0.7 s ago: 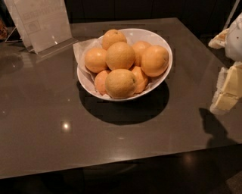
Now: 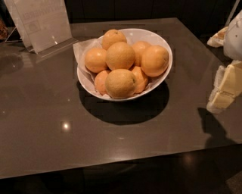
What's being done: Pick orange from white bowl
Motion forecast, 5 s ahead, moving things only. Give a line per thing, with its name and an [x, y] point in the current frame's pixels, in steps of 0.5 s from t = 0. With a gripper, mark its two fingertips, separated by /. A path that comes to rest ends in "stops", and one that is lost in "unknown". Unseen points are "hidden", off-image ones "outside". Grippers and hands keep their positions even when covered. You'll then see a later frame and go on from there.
robot gripper: [212, 110]/[208, 43] [200, 105]/[197, 44] [188, 101]/[186, 45] [182, 97]/[180, 43] [176, 94]/[175, 41] [170, 90]/[170, 40] [164, 87]/[164, 39] [161, 83]/[161, 44] [157, 83]/[158, 45] [153, 85]/[154, 45] [152, 86]/[154, 46]

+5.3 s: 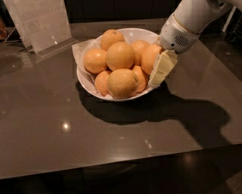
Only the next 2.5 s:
orange: [154, 59] [154, 60] [153, 61] [153, 61] [160, 59] [167, 58]
robot gripper: [152, 86]/[154, 46] [149, 80]/[152, 49] [149, 75]/[152, 51] [149, 75]/[152, 51] [155, 74]/[157, 48] [162, 74]/[163, 45]

